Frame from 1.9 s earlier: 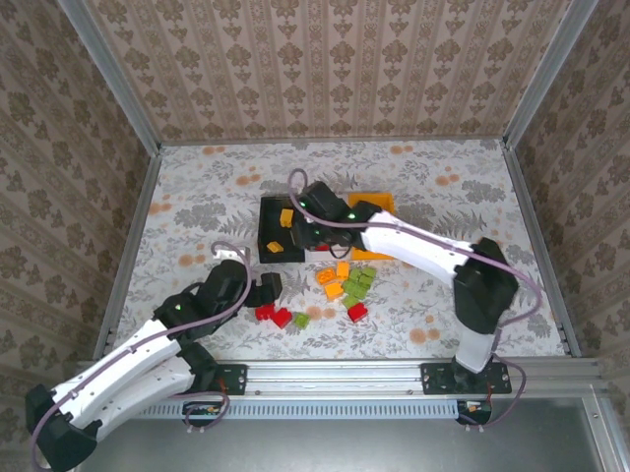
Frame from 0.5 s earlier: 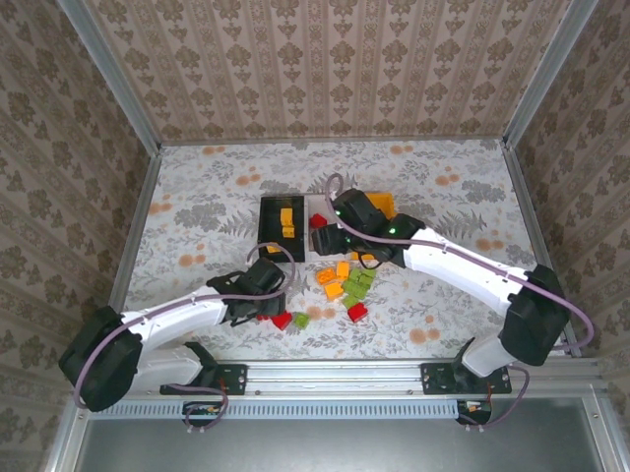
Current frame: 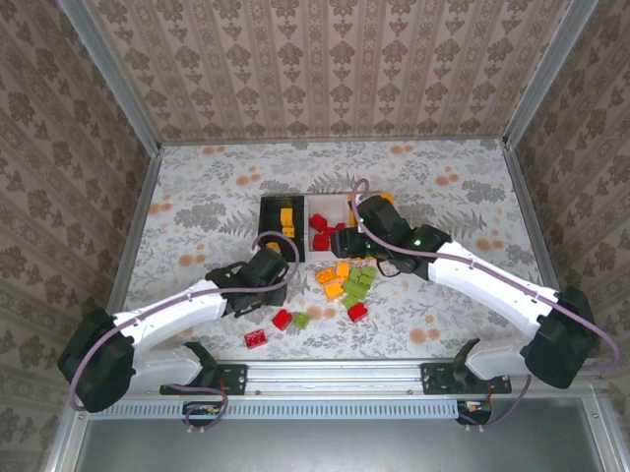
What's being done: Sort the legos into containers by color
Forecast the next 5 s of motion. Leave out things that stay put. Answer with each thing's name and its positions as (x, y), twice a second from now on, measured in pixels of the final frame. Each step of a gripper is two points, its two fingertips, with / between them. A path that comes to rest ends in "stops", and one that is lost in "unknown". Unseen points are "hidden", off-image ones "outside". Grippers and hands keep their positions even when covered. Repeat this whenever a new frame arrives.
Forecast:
red brick: (357, 312) (357, 312) hidden hidden hidden hidden hidden hidden (330, 219) stops
robot's left gripper: (269, 289)/(279, 290) (315, 230)/(325, 231) (320, 220)/(343, 224) (276, 253)/(309, 258) (248, 276)/(282, 274) (239, 276)/(273, 271) (233, 289)/(268, 283) (240, 313)/(274, 310) (243, 334)/(274, 331) (246, 337)/(263, 336) (281, 267)/(298, 267)
robot's right gripper: (336, 239)/(359, 235) (364, 251)/(388, 249) (368, 261)/(393, 259) (349, 309)/(372, 299) (351, 319)/(370, 309) (338, 289)/(351, 283) (318, 229)/(332, 226) (317, 228)/(341, 224) (327, 234)/(352, 231) (343, 230)/(369, 228) (361, 239)/(386, 239)

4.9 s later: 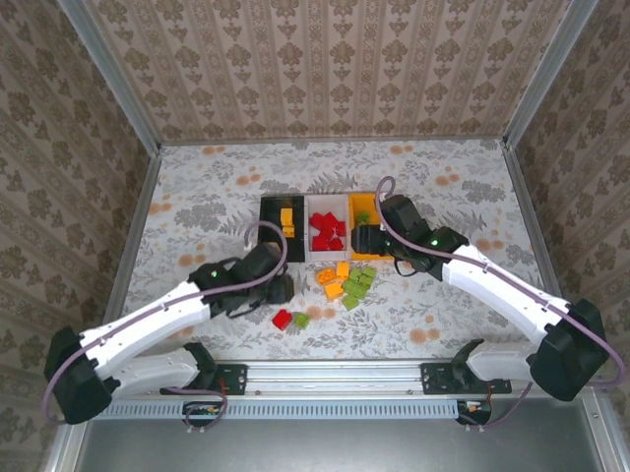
green brick: (365, 281) (365, 281) (365, 281) hidden hidden hidden hidden hidden (371, 242) hidden hidden
robot's left gripper: (270, 289)/(287, 289) (320, 214)/(336, 216) (327, 206)/(353, 209) (322, 213)/(357, 222) (287, 240)/(323, 245) (276, 248)/(312, 249) (267, 252)/(301, 252) (263, 263)/(297, 263) (261, 273)/(295, 275) (297, 306)/(323, 320) (298, 314)/(315, 323)
robot's right gripper: (357, 236)/(383, 235) (373, 254)/(399, 254) (378, 269)/(404, 269) (362, 274)/(387, 276) (367, 279)/(390, 280) (372, 278)/(391, 279) (382, 266)/(392, 267) (365, 229)/(375, 229) (357, 221)/(380, 223) (370, 240)/(393, 243) (373, 235)/(397, 239)

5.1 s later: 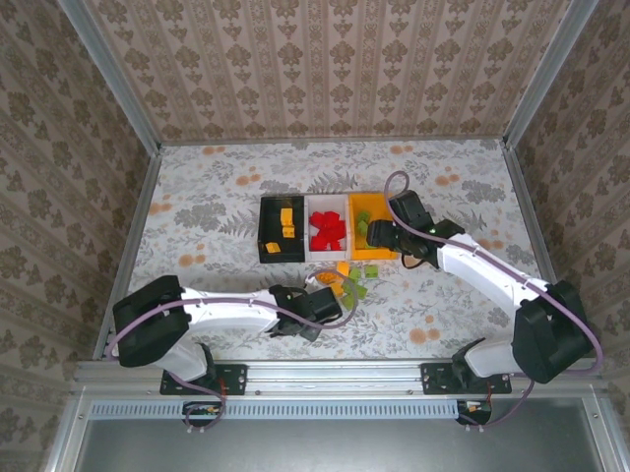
green brick: (371, 271) (371, 271) (371, 271) (371, 271) hidden hidden hidden hidden (361, 239) stops
robot's left gripper: (298, 315)/(314, 323) (307, 311)/(317, 316) (361, 223)/(370, 226) (371, 215)/(387, 220) (343, 205)/(376, 214) (271, 252)/(305, 257) (254, 268)/(288, 268) (243, 288)/(277, 287) (250, 303)/(283, 306) (270, 319)/(295, 323) (276, 320)/(288, 323)
robot's right gripper: (374, 234)/(398, 237) (386, 234)/(410, 240) (398, 247)/(422, 254) (401, 255)/(425, 261) (374, 269)/(397, 270) (363, 270)/(383, 270) (368, 265)/(378, 265) (363, 225)/(374, 226) (357, 218)/(381, 221) (369, 235)/(393, 237) (372, 230)/(397, 234)

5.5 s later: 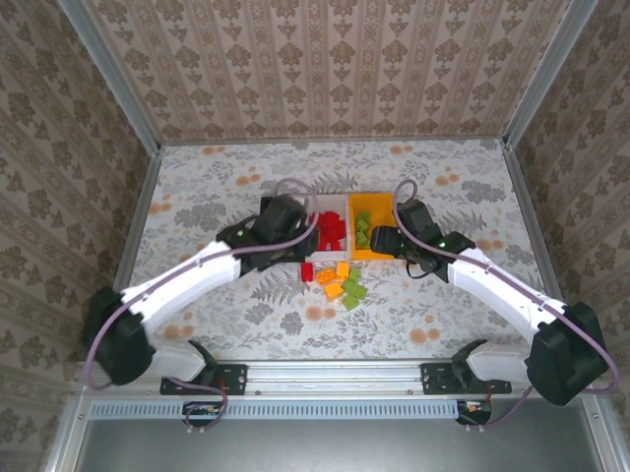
red brick: (307, 271) (308, 273) hidden (298, 272) (296, 274) hidden hidden hidden (317, 219) hidden (316, 215)
robot's left gripper: (300, 236)/(313, 237) (310, 231)/(333, 235) (292, 268)/(317, 275) (291, 270)/(311, 273) (264, 287)/(289, 289) (280, 274)/(305, 278) (290, 273)/(302, 275) (300, 252)/(311, 254) (323, 206)/(336, 208) (323, 207)/(350, 213) (318, 278)/(344, 286)
robot's right gripper: (377, 238)/(402, 242) (382, 247)/(407, 250) (382, 247)/(407, 251) (384, 246)/(409, 250) (384, 245)/(409, 249) (385, 246)/(410, 250) (387, 244)/(412, 249) (389, 249)/(414, 254) (391, 248)/(416, 253) stops

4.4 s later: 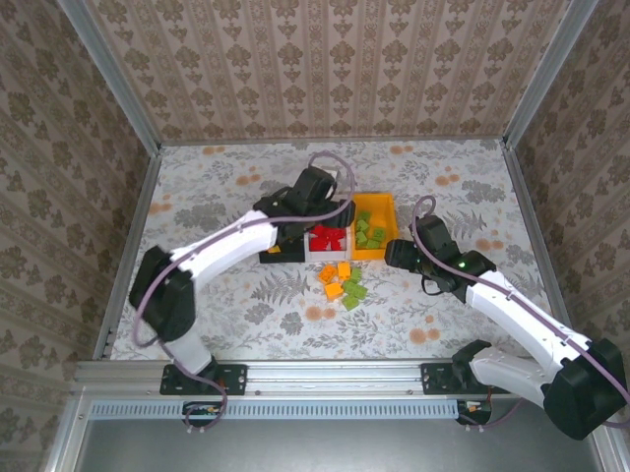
square orange brick: (334, 290) hidden hidden hidden hidden (285, 238) stops
robot's left gripper: (322, 205)/(348, 210) (318, 276)/(344, 285) (319, 284)/(343, 290) (318, 290)/(331, 293) (280, 241)/(295, 241) (272, 223)/(296, 222) (281, 227)/(315, 229) (254, 257)/(288, 256) (246, 261)/(280, 258) (246, 264)/(279, 261) (249, 272)/(281, 268)
robot's right gripper: (392, 250)/(418, 254) (393, 253)/(418, 257) (393, 252)/(419, 257) (394, 252)/(420, 256) (393, 253)/(418, 258) (393, 253)/(419, 258) (364, 283)/(387, 280) (342, 303)/(360, 295) (329, 307)/(345, 299) (332, 296)/(341, 291) (367, 222)/(377, 223)

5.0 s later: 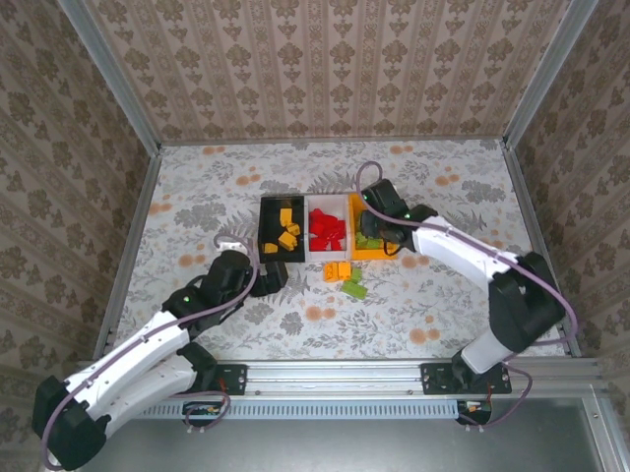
long green brick: (354, 289) (354, 289) (354, 289) hidden hidden hidden hidden hidden hidden (366, 216) (366, 216)
robot's left gripper: (249, 272)/(281, 268) (248, 275)/(279, 269) (247, 275)/(278, 269) (245, 276)/(276, 269) (244, 279)/(275, 272) (244, 279)/(275, 272) (251, 278)/(281, 271) (259, 278)/(289, 272) (308, 267)/(332, 272) (319, 269)/(339, 274) (298, 279)/(317, 281)
robot's right gripper: (367, 223)/(377, 223) (360, 220)/(382, 221) (350, 279)/(373, 275) (341, 294)/(358, 288) (338, 301)/(354, 293) (342, 301)/(351, 297) (364, 277)/(374, 274) (364, 223)/(377, 223) (362, 222)/(386, 222) (371, 229)/(396, 230) (373, 230)/(398, 230)

